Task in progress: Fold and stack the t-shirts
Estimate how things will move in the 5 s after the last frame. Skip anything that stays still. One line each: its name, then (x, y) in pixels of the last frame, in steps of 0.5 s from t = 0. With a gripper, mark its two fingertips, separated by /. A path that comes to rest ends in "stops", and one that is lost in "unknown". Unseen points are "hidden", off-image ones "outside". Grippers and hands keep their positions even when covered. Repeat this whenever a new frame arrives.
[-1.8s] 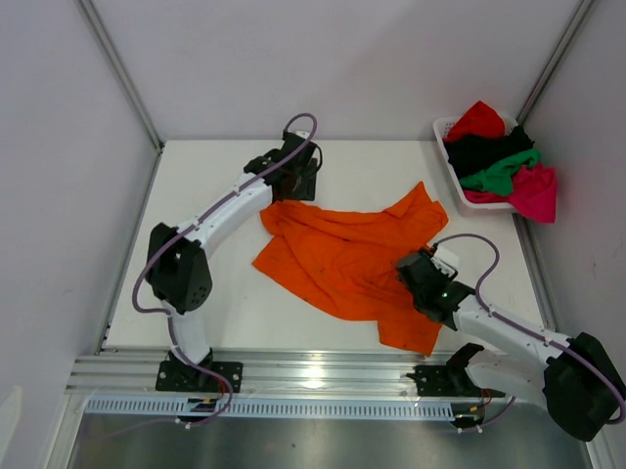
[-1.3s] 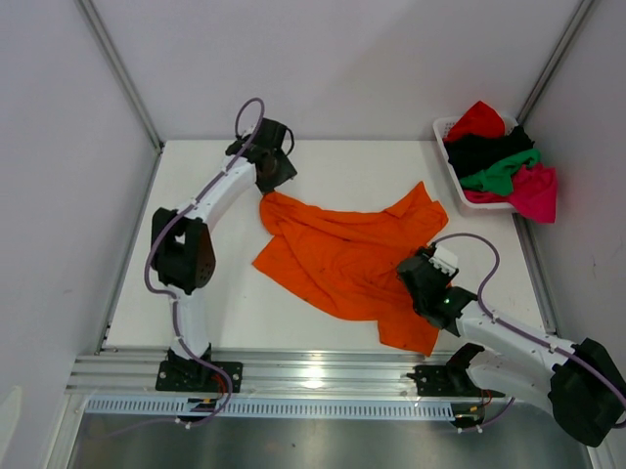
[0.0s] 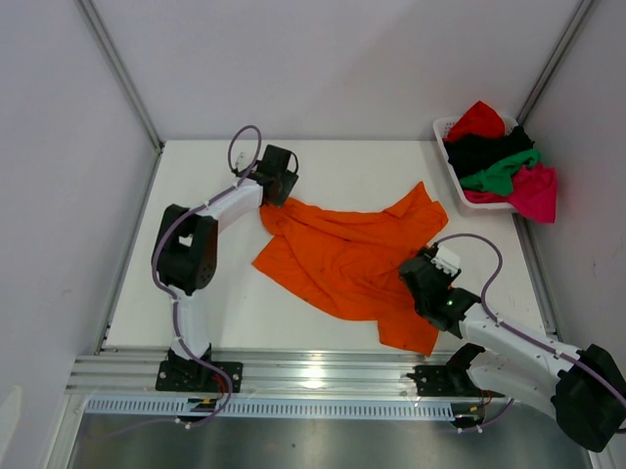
robot's left gripper: (284, 197)/(292, 182) (271, 203)/(279, 188) (276, 204)/(283, 191) (278, 203)/(284, 192) (278, 205)/(284, 194) (282, 200)/(282, 200) (275, 188)/(275, 188) (259, 152)/(260, 151) (271, 158)/(277, 155) (275, 176)/(282, 173) (272, 177)/(279, 174)
robot's right gripper: (411, 265)/(428, 275) (412, 266)/(429, 276) (414, 267)/(432, 278) (415, 268)/(433, 278) (416, 269)/(434, 279) (417, 269)/(435, 279) (417, 269)/(435, 279) (416, 269)/(434, 280) (415, 253)/(432, 263) (394, 193)/(409, 202) (382, 184)/(393, 195)

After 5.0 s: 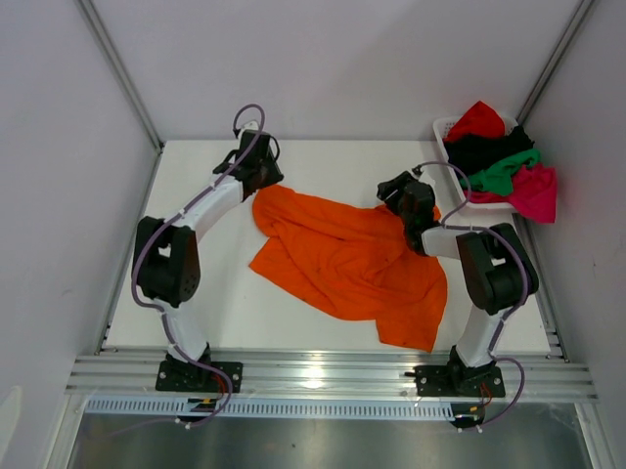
robot's left gripper: (272, 178)/(279, 175) (269, 178)/(276, 176) (268, 180)/(275, 177) (266, 181)/(273, 179) (265, 181)/(272, 179) (267, 187)/(273, 185) stops
robot's right gripper: (381, 184)/(394, 194) (386, 183)/(396, 195) (390, 199)/(399, 213) (392, 207)/(392, 207) (384, 199)/(384, 199) (368, 188)/(368, 188) (367, 194)/(370, 196) (386, 230)/(394, 236) (396, 244)/(403, 251) (412, 250)/(418, 257) (413, 249)/(421, 263)

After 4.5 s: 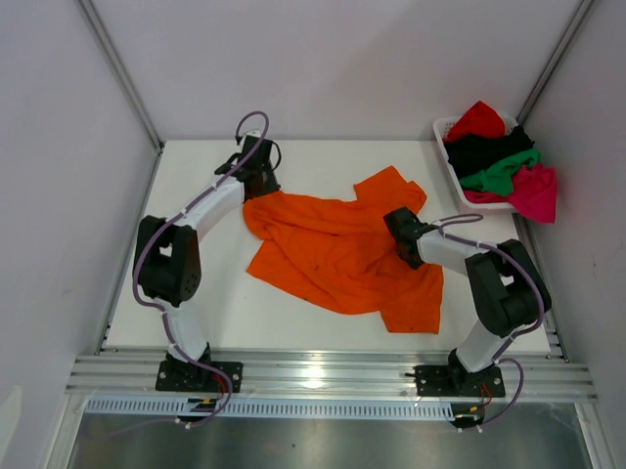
robot's left gripper: (266, 189)/(273, 187) (265, 191)/(273, 189) (264, 194)/(272, 192) (287, 250)/(294, 248) (279, 259)/(286, 256) (281, 259)/(289, 256) (264, 269)/(272, 266) (260, 278)/(268, 275) (237, 293)/(245, 289) (257, 280)/(265, 277) (267, 281)/(274, 277)
robot's right gripper: (412, 250)/(418, 257) (414, 249)/(421, 263) (424, 262)/(431, 277) (425, 264)/(432, 278) (425, 264)/(432, 278) (429, 263)/(436, 278) stops

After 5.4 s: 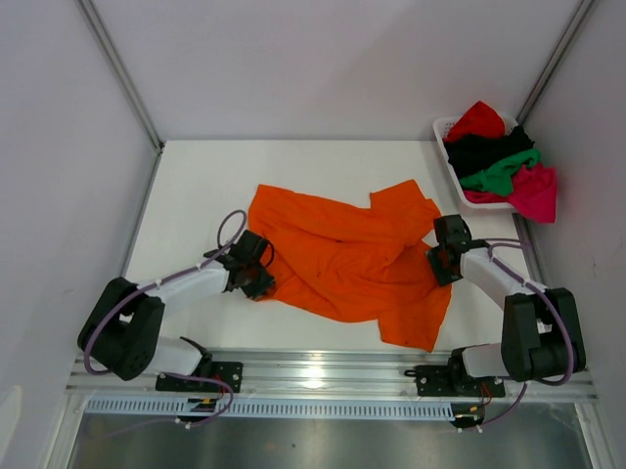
orange t-shirt: (352, 261) (348, 264) (341, 269) stops
robot's left gripper: (266, 293)/(272, 289) (264, 313)/(269, 308) (235, 331)/(241, 326) (231, 306)/(238, 301) (238, 288)/(246, 284) (264, 251)/(275, 247) (273, 250)/(282, 246) (278, 250)/(286, 247) (276, 252)/(284, 248) (275, 252)/(283, 247) (271, 252)/(278, 248)
robot's right gripper: (432, 261)/(439, 276) (436, 261)/(443, 276) (435, 261)/(442, 277) (435, 253)/(443, 269) (410, 239)/(422, 252) (404, 239)/(417, 251) (413, 228)/(426, 241) (419, 226)/(432, 239) (424, 219)/(437, 233) (429, 215)/(442, 230) (432, 214)/(445, 229)

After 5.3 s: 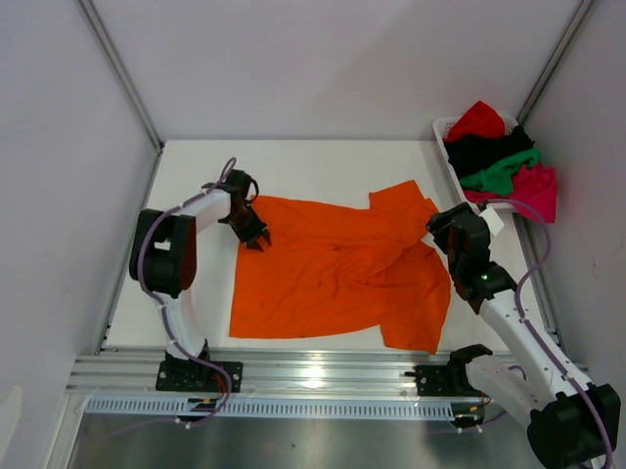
orange t-shirt: (341, 269) (341, 269) (341, 269) (341, 269) (341, 269) (341, 269) (339, 268) (322, 266) stops
robot's left gripper: (263, 249)/(269, 245) (256, 246)/(261, 242) (252, 238)/(258, 235) (265, 244)/(271, 242) (285, 248)/(290, 247) (325, 253)/(330, 252) (312, 260)/(316, 259) (288, 256)/(292, 255) (296, 249)/(300, 247) stops
robot's right gripper: (435, 216)/(448, 230) (437, 215)/(450, 230) (437, 214)/(450, 229) (435, 214)/(447, 230) (434, 214)/(447, 229) (434, 214)/(446, 229) (435, 214)/(447, 229) (435, 214)/(447, 229) (413, 218)/(425, 230) (386, 239)/(398, 250) (387, 240)/(398, 252)

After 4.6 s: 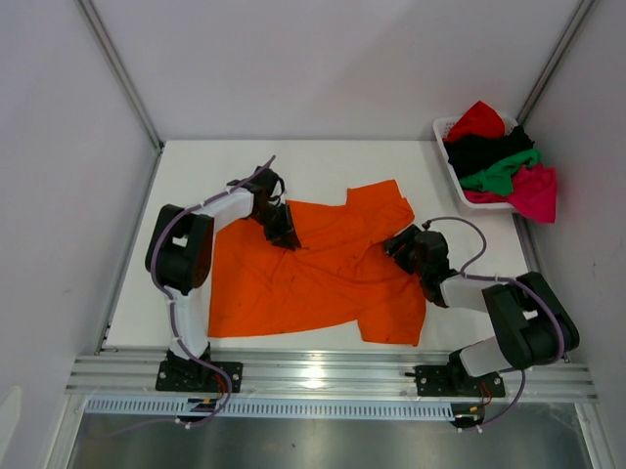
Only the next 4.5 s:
robot's right gripper: (384, 242)/(396, 252) (392, 242)/(402, 255) (419, 242)/(429, 258) (400, 251)/(412, 265) (409, 259)/(419, 275) (402, 258)/(413, 273) (399, 260)/(408, 277) (412, 278)/(419, 297) (420, 274)/(428, 292) (418, 264)/(427, 281)

